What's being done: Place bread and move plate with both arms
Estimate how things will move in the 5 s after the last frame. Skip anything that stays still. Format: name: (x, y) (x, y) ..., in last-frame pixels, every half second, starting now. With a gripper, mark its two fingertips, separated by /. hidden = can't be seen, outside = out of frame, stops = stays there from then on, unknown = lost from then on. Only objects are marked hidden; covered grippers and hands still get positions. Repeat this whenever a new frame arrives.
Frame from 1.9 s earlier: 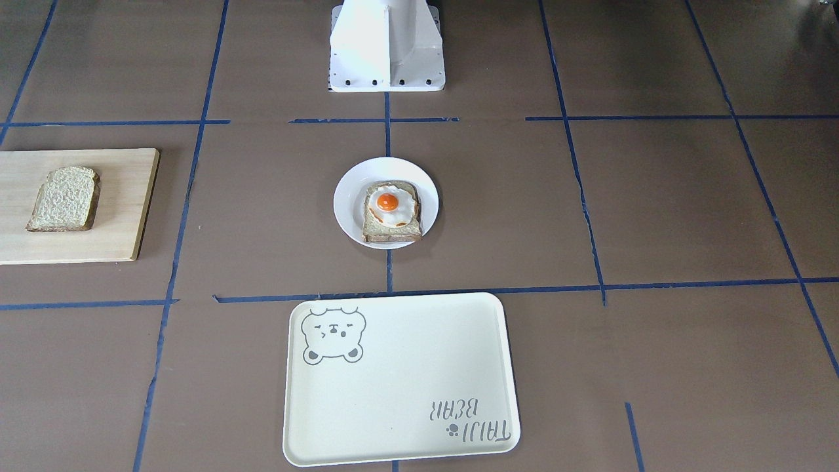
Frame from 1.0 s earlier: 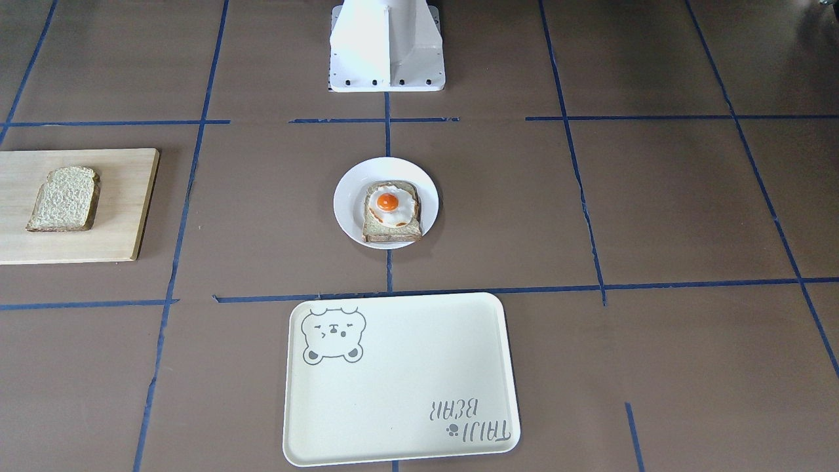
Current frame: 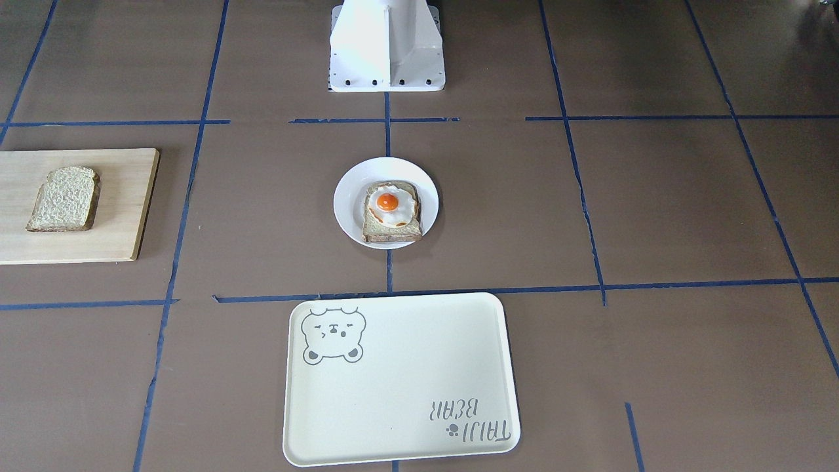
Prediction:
robot's right gripper: outside outside outside outside outside (38, 191)/outside (48, 198)/(12, 199) (50, 202)/(18, 202) (54, 204)/(22, 204) (56, 204)/(26, 205) (47, 206)/(39, 206)

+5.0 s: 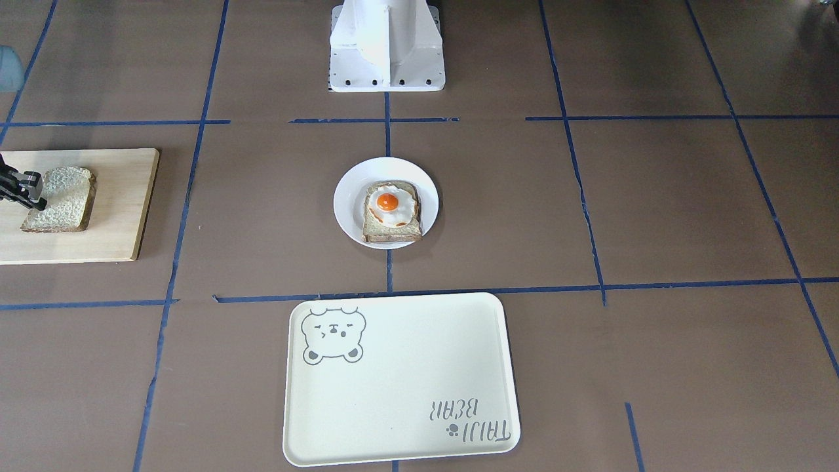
plain bread slice: (60, 199) (71, 201) (81, 203) (91, 204) (201, 196) (315, 187) (378, 185) (383, 191) stops
robot's left gripper: outside outside outside outside outside outside outside outside outside outside outside/(800, 165)
robot's right gripper: (48, 206)/(39, 206) (45, 206)/(43, 206) (49, 206)/(47, 206) (57, 198)/(55, 199) (156, 196)/(155, 197) (316, 179)/(315, 179) (361, 179)/(360, 180) (360, 188)/(359, 188) (366, 187)/(355, 190) (355, 201)/(320, 207) (277, 213)/(226, 217)

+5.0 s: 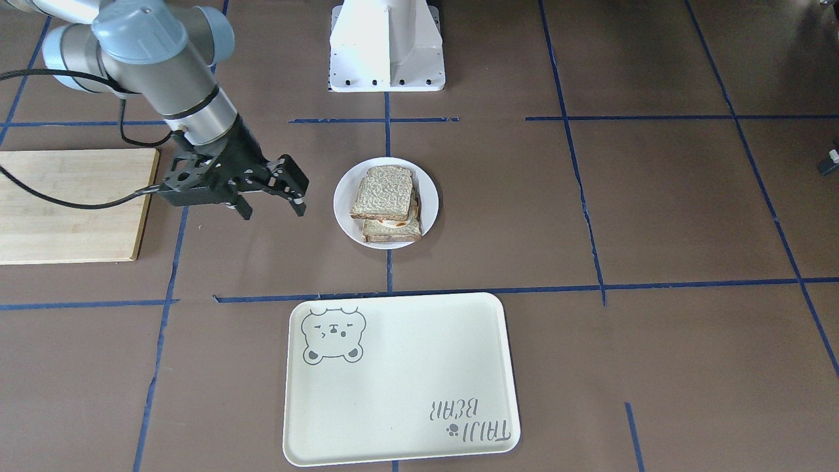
robot's left gripper: outside/(805, 166) (709, 172)/(674, 164) (583, 178)/(553, 172) (496, 190)/(478, 184) (469, 194)/(455, 191) (451, 193)/(438, 191) (441, 188)/(429, 186) (431, 184)/(419, 182) (426, 184)/(417, 182) stops
robot's right gripper: (282, 213)/(232, 217) (156, 222)/(94, 230) (36, 213)/outside outside outside outside outside outside outside outside outside

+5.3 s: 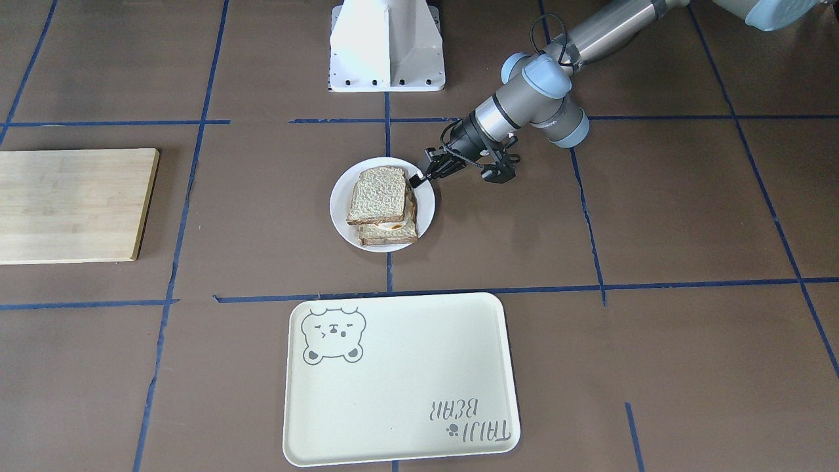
plain bread slice: (379, 195) (377, 208) (378, 234) (379, 260) (381, 305) (384, 351) (388, 373) stops
round white plate: (383, 205) (382, 214) (382, 237) (383, 259) (389, 301) (396, 344) (402, 367) stops
bread slice with fried egg: (388, 214) (387, 225) (392, 248) (396, 270) (402, 313) (408, 357) (412, 380) stops
robot's left gripper: (418, 186)/(414, 186) (407, 174)/(406, 174) (402, 171)/(401, 171) (407, 210)/(407, 210) (412, 307)/(412, 307) (413, 321)/(412, 322) (427, 314)/(417, 325) (497, 279)/(471, 295) (602, 212)/(557, 222) (735, 170)/(679, 174) outside/(813, 148)

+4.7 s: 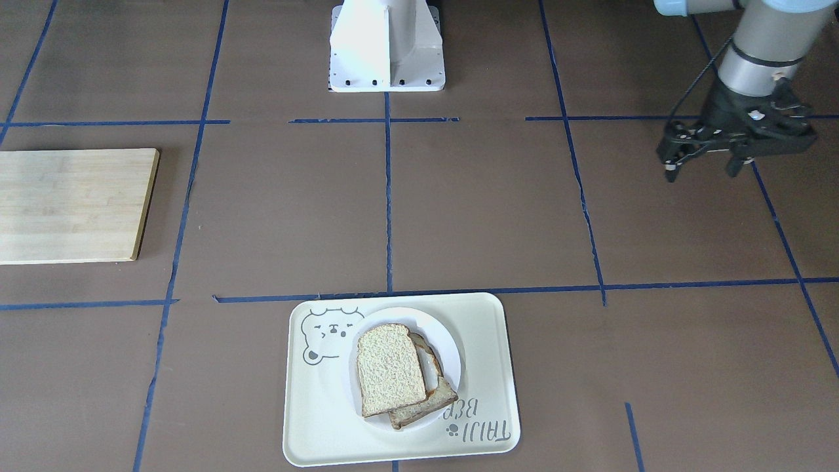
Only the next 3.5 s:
robot's left gripper: (794, 157)/(737, 157) outside outside outside outside outside stops

